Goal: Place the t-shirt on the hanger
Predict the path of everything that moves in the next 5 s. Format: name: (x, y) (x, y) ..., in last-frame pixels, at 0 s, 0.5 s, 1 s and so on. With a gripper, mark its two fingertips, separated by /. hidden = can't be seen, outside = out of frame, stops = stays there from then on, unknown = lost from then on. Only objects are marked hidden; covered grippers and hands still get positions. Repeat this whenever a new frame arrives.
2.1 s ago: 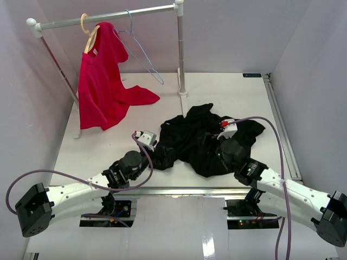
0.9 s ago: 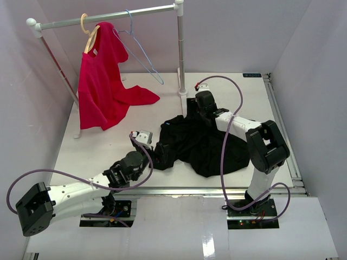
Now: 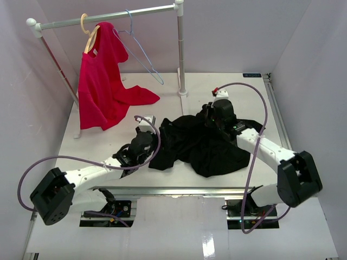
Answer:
robot's left gripper: (155, 135)/(170, 136) (161, 135)/(175, 135) (163, 132)/(175, 132) (170, 129)/(170, 129) (166, 129)/(166, 129) (167, 137)/(167, 137) (164, 136)/(164, 136) (162, 135)/(162, 135) (161, 134)/(161, 134) stops
robot's right gripper: (206, 116)/(206, 116) (219, 128)/(219, 128) (218, 128)/(218, 128) (218, 128)/(219, 128) (213, 113)/(218, 114) (199, 125)/(210, 122) (192, 146)/(199, 137) (189, 145)/(194, 136) (188, 142)/(193, 133) (189, 145)/(194, 137) (191, 141)/(195, 134)

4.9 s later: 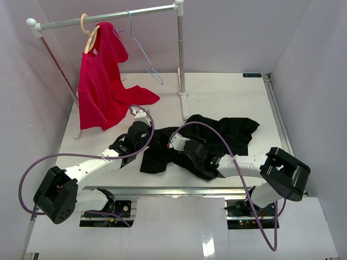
blue wire hanger: (138, 50) (138, 50) (138, 50) (138, 50) (138, 50) (138, 50) (138, 50) (138, 50) (138, 50) (136, 49) (139, 30)
robot's left gripper: (159, 134)/(159, 134) (158, 134)/(158, 134) (158, 135)/(158, 135) (158, 134)/(158, 134) (156, 134)/(156, 134) (159, 143)/(159, 143) (157, 117)/(170, 116) (147, 66)/(161, 60) (145, 70)/(155, 66) (147, 68)/(151, 66) (146, 57)/(146, 57)
robot's right gripper: (191, 141)/(195, 134) (188, 138)/(193, 132) (185, 135)/(190, 128) (187, 138)/(193, 132) (188, 124)/(189, 124) (195, 131)/(195, 131) (187, 139)/(188, 139) stops

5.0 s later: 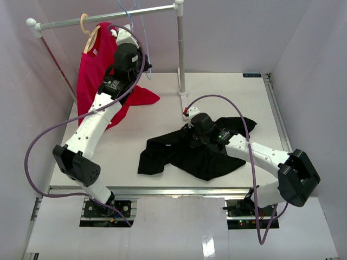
black t-shirt: (198, 148) (198, 148) (197, 147) (198, 144) (200, 143) (201, 143) (202, 143) (207, 142) stops
blue wire hanger: (139, 29) (135, 68) (151, 106) (157, 122) (160, 126) (163, 127) (168, 125) (170, 122) (164, 121) (167, 124) (168, 125)
robot's left gripper: (145, 57)/(145, 57) (136, 89)/(136, 89) (143, 128)/(143, 128) (144, 145)/(144, 145) (148, 149)/(148, 149) (148, 149)/(148, 149) (153, 146)/(153, 146) (154, 143)/(154, 143) (146, 141)/(146, 141) (150, 145)/(150, 145) (150, 145)/(150, 145)
robot's right gripper: (188, 139)/(188, 139) (189, 139)/(189, 139) (198, 129)/(198, 129) (203, 116)/(203, 116) (205, 116)/(205, 116) (205, 115)/(205, 115) (200, 116)/(200, 116) (200, 115)/(200, 115) (210, 114)/(211, 114) (210, 109)/(210, 109) (211, 109)/(211, 109)

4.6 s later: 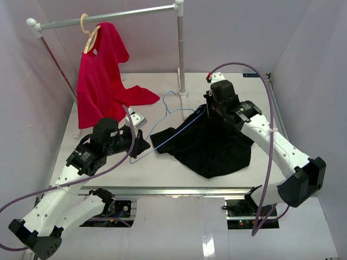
black t-shirt: (207, 141) (207, 141) (207, 141) (207, 141) (208, 141) (209, 141) (210, 141) (211, 140) (211, 141) (210, 146) (209, 151)
blue wire hanger: (168, 125) (168, 125) (169, 126) (173, 127) (180, 121) (183, 115) (188, 124) (188, 123) (187, 127) (188, 136) (185, 139)
robot's left gripper: (150, 145)/(150, 145) (150, 145)/(150, 145) (150, 146)/(150, 146) (154, 146)/(154, 146) (159, 134)/(159, 134) (168, 132)/(168, 132) (172, 143)/(172, 143) (174, 140)/(174, 140) (174, 143)/(174, 143) (173, 149)/(173, 149) (171, 153)/(171, 153)
robot's right gripper: (210, 109)/(210, 109) (211, 108)/(211, 108) (211, 109)/(211, 109) (210, 108)/(210, 108) (206, 109)/(206, 109) (196, 114)/(196, 113) (203, 109)/(203, 109) (195, 111)/(196, 111) (186, 120)/(197, 113) (192, 127)/(201, 113) (196, 142)/(199, 126)

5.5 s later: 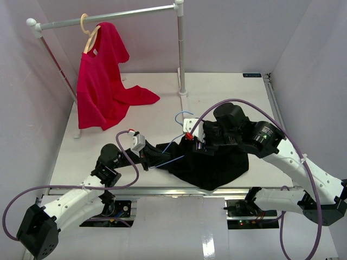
black t-shirt: (208, 154) (208, 153) (209, 154) (206, 159) (206, 162) (206, 161) (206, 161) (205, 161) (205, 160) (206, 157) (202, 154)
blue wire hanger: (183, 143) (184, 144) (186, 147) (186, 149) (184, 142) (189, 129) (187, 128) (186, 128) (187, 125) (189, 119) (190, 121)
robot's left gripper: (171, 156)/(171, 156) (171, 156)/(171, 156) (171, 158)/(171, 158) (171, 159)/(171, 159) (166, 124)/(172, 132) (158, 134)/(165, 136) (167, 137)/(172, 137) (174, 141)/(178, 141) (166, 136)/(171, 136) (165, 136)/(169, 135) (171, 135)/(173, 134)
robot's right gripper: (194, 148)/(195, 133) (199, 142)/(202, 123) (197, 141)/(199, 122) (193, 143)/(194, 133) (193, 137)/(193, 136) (199, 125)/(199, 125) (196, 125)/(196, 125) (196, 126)/(196, 126) (198, 122)/(198, 122) (198, 115)/(198, 115) (197, 117)/(197, 117)

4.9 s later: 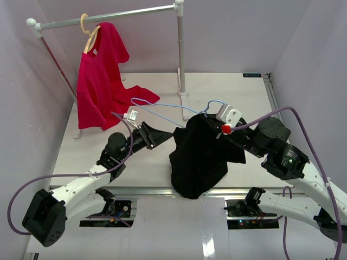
black t-shirt: (203, 153) (200, 156) (200, 156) (199, 158) (196, 157) (191, 152) (189, 149) (185, 147) (182, 143) (181, 140) (179, 143)
blue wire hanger: (191, 119) (189, 126) (188, 127) (187, 129) (195, 131) (194, 130) (192, 131) (185, 126) (172, 115) (176, 115) (181, 126)
robot's left gripper: (170, 135)/(172, 134) (173, 132)/(175, 132) (174, 138)/(177, 140) (168, 134)/(168, 134) (152, 123)/(152, 123) (144, 116)/(144, 116) (140, 110)/(140, 110) (141, 107)/(141, 107) (156, 109)/(156, 109) (155, 113)/(163, 115) (141, 93)/(149, 99)
robot's right gripper: (200, 114)/(200, 114) (194, 122)/(195, 122) (194, 122)/(194, 122) (195, 125)/(195, 125) (201, 127)/(201, 127) (202, 126)/(202, 126) (201, 130)/(201, 129) (191, 125)/(192, 124) (182, 115)/(182, 115) (188, 120)/(188, 120) (190, 125)/(191, 125)

